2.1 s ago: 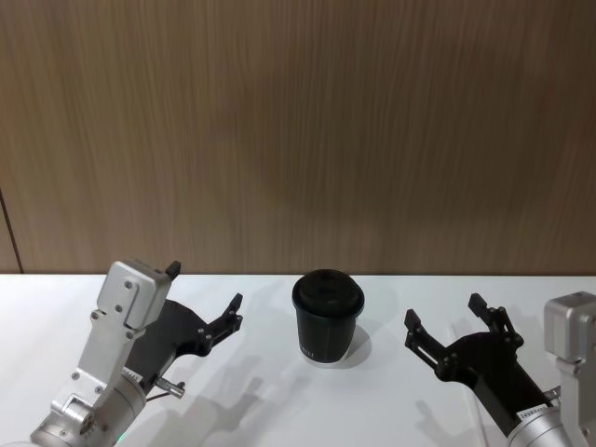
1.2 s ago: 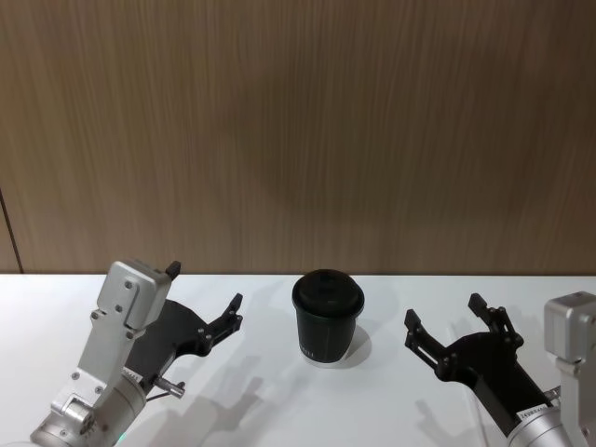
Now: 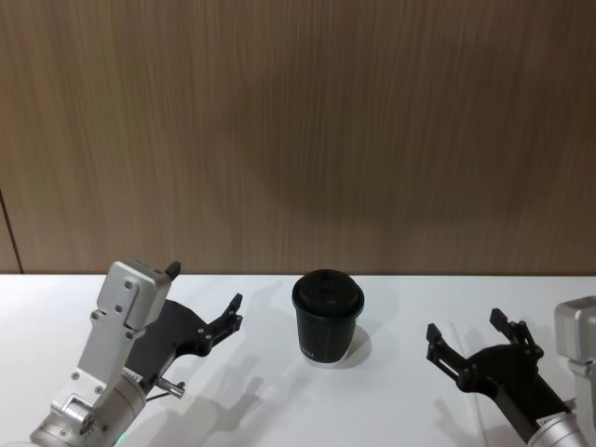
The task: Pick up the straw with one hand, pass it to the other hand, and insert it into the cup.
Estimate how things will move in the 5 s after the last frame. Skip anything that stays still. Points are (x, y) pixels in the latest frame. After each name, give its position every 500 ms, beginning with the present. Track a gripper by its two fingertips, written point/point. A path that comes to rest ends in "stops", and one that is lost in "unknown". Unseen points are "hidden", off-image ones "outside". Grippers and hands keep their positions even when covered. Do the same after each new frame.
white plastic straw: (468, 386) (468, 386) (468, 386) (468, 386) (468, 386) (468, 386) (468, 386) (465, 386) (454, 385) (443, 384) (466, 360)
robot's right gripper: (434, 328)/(496, 312) (446, 355)/(507, 342) (450, 376)/(511, 361) (448, 393)/(508, 375) (445, 408)/(505, 393) (445, 426)/(504, 410) (447, 434)/(505, 418) (452, 433)/(497, 420) (467, 430)/(484, 425) (476, 430)/(478, 430) (493, 410)/(495, 409)

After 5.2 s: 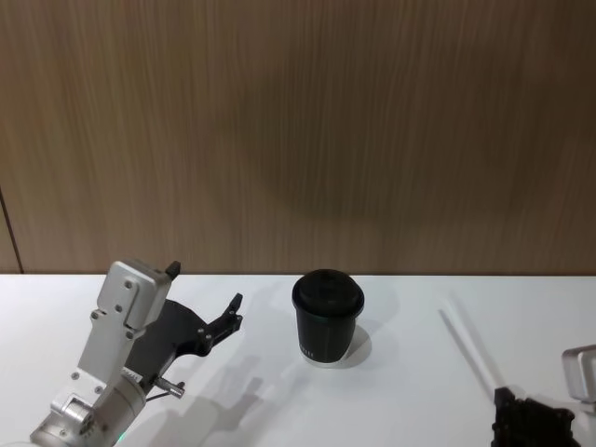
white plastic straw: (475, 350) (484, 284) (484, 229) (464, 192) (431, 177) (396, 173) (364, 171) (346, 175) (328, 180) stops
robot's left gripper: (178, 264)/(237, 296) (178, 264)/(237, 296) (178, 264)/(237, 296) (178, 264)/(237, 296) (178, 264)/(237, 296) (178, 264)/(237, 296) (178, 264)/(237, 296) (178, 264)/(237, 297) (185, 262)/(242, 300) (196, 256)/(247, 304) (215, 245)/(258, 302)
robot's right gripper: (501, 393)/(503, 393) (520, 338)/(522, 337) (525, 286)/(527, 285) (514, 256)/(516, 255) (494, 243)/(495, 241) (471, 243)/(472, 241) (455, 251)/(456, 248) (448, 260)/(448, 257) (448, 265)/(447, 261) stops

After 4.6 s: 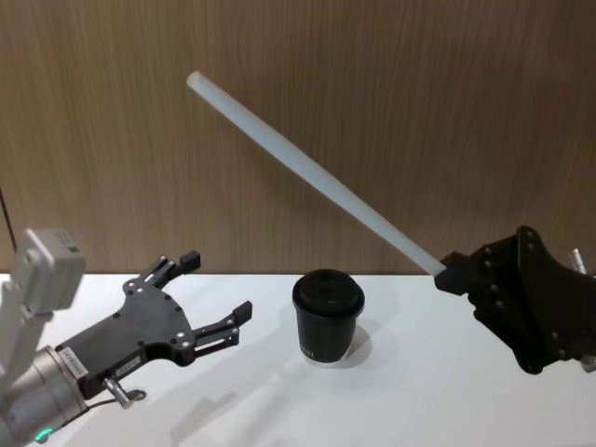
robot's left gripper: (199, 254)/(249, 304) (220, 241)/(261, 299) (250, 204)/(277, 268) (292, 173)/(308, 245) (319, 165)/(327, 244) (337, 154)/(340, 232) (355, 140)/(354, 215) (367, 143)/(362, 220) (361, 153)/(354, 235) (354, 153)/(347, 238) (365, 152)/(357, 240)

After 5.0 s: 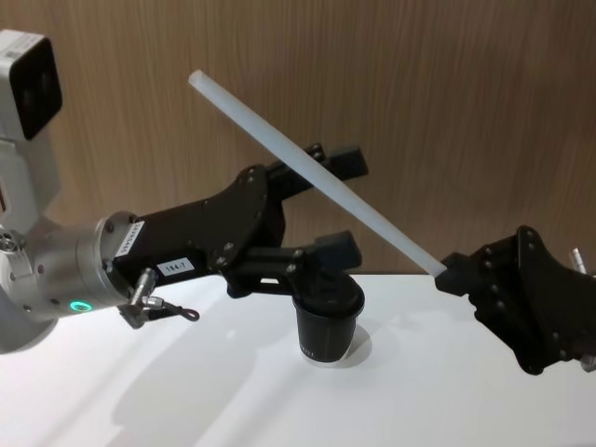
white plastic straw: (326, 181) (326, 181) (326, 181) (327, 178) (334, 164) (342, 154) (340, 156) (339, 156) (332, 159) (314, 163) (288, 167)
robot's left gripper: (365, 152)/(357, 240) (376, 150)/(369, 238) (384, 146)/(380, 234) (396, 151)/(395, 226) (398, 170)/(397, 204) (391, 186)/(390, 191) (390, 187)/(389, 191) (388, 187)/(388, 190) (375, 188)/(376, 191) (348, 188)/(349, 191) (312, 187)/(314, 190)
robot's right gripper: (449, 267)/(448, 263) (449, 267)/(448, 263) (449, 267)/(448, 263) (449, 267)/(448, 263) (449, 267)/(448, 263) (449, 267)/(448, 263) (448, 270)/(446, 259) (444, 294)/(437, 233) (450, 322)/(436, 211) stops

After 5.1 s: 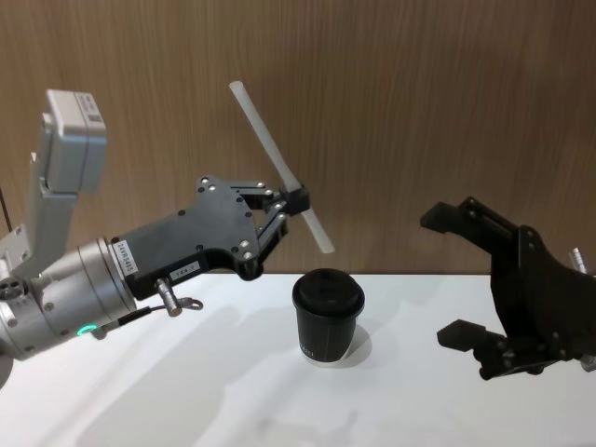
white plastic straw: (282, 168) (253, 183) (250, 208) (278, 198) (300, 186) (324, 180) (337, 184) (342, 190) (343, 196) (341, 202) (341, 206)
robot's left gripper: (304, 187)/(306, 190) (266, 198)/(268, 200) (254, 221)/(256, 223) (282, 212)/(284, 214) (305, 202)/(308, 203) (329, 196)/(331, 198) (342, 201)/(344, 202) (346, 205)/(348, 206) (344, 209)/(346, 211) (341, 216)/(343, 217) (341, 219)/(343, 220)

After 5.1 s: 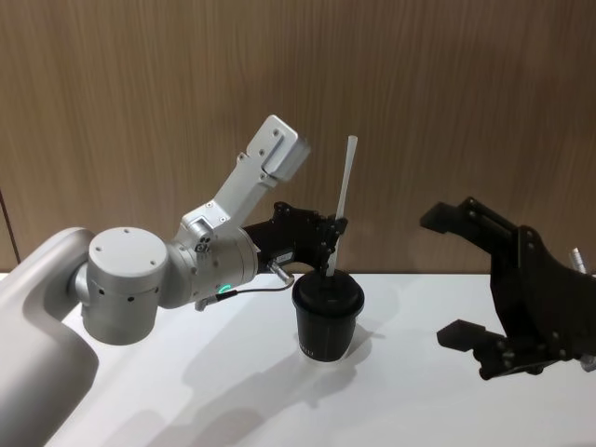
white plastic straw: (341, 207) (339, 210) (335, 212) (329, 253) stops
robot's left gripper: (341, 219)/(343, 221) (339, 222)/(341, 224) (334, 224)/(338, 227) (327, 217)/(348, 236) (317, 209)/(358, 245) (316, 206)/(359, 244) (315, 193)/(360, 234) (309, 187)/(355, 230) (301, 181)/(349, 225) (294, 171)/(344, 216) (292, 170)/(342, 215)
robot's right gripper: (451, 324)/(436, 210) (451, 324)/(436, 210) (451, 324)/(436, 210) (451, 324)/(436, 210) (451, 324)/(436, 210) (447, 313)/(434, 203) (419, 278)/(418, 186) (385, 215)/(402, 145) (357, 185)/(390, 133) (341, 195)/(379, 149) (337, 197)/(375, 153)

